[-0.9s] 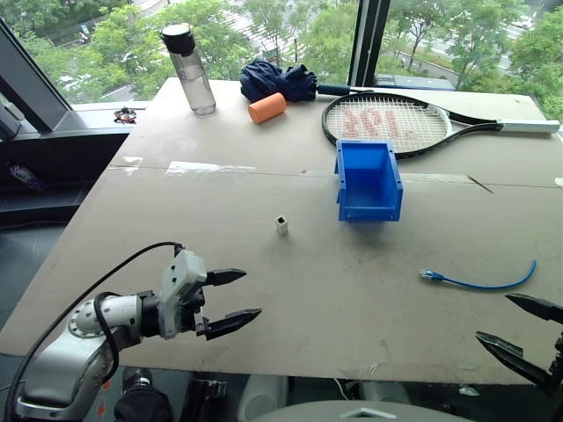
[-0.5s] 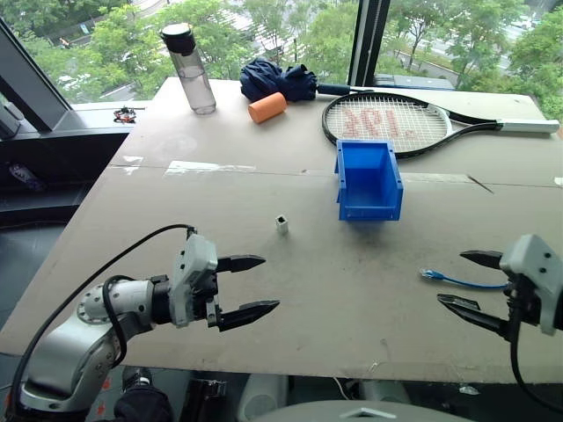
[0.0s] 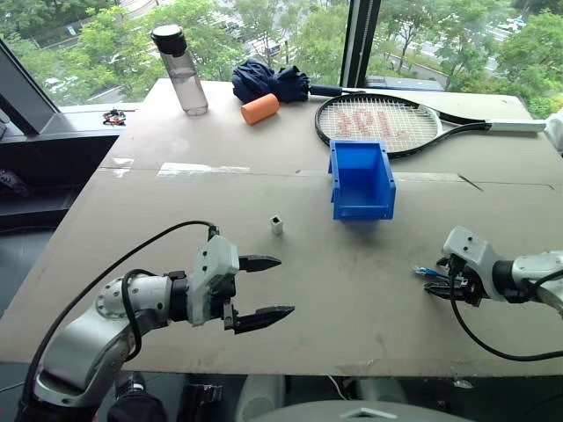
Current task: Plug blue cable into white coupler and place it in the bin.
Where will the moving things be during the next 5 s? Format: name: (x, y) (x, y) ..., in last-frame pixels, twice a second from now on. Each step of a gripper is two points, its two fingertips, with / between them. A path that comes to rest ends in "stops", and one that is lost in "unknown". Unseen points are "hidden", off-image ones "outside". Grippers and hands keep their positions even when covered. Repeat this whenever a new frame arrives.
blue cable: (473, 281) (424, 257) (387, 247) (384, 245) (384, 242) (390, 249) (406, 221) (414, 214) (409, 217) (415, 217) (424, 227)
left gripper: (281, 262)/(296, 308) (281, 259)/(298, 305) (286, 247)/(304, 289) (318, 240)/(336, 275) (335, 245)/(340, 258) (344, 259)/(347, 267) (350, 243)/(352, 250) (350, 236)/(354, 245) (319, 219)/(334, 240) (277, 205)/(299, 232) (292, 225)/(298, 235)
right gripper: (435, 263)/(423, 287) (382, 252)/(379, 260) (346, 253)/(346, 258) (390, 261)/(382, 300) (418, 261)/(396, 303) (397, 258)/(373, 288) (361, 225)/(350, 241) (350, 225)/(348, 231) (349, 227)/(347, 232) (355, 228)/(352, 232) (359, 236)/(356, 241)

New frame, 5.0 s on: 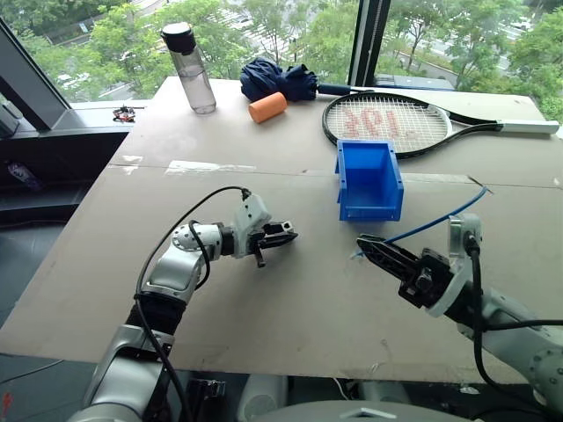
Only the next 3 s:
blue cable: (424, 227) (390, 196) (372, 191) (353, 188) (349, 178) (380, 153) (395, 139)
white coupler: (287, 229) (333, 251) (333, 251) hidden hidden hidden (356, 195)
left gripper: (292, 225)/(298, 235) (334, 245)/(339, 261) (336, 246)/(340, 261) (334, 246)/(338, 261) (323, 238)/(331, 256) (300, 217)/(319, 243) (288, 198)/(314, 229)
right gripper: (359, 236)/(356, 241) (341, 231)/(338, 238) (334, 236)/(332, 245) (325, 239)/(322, 247) (328, 222)/(325, 229) (352, 180)/(349, 185) (362, 153)/(361, 156)

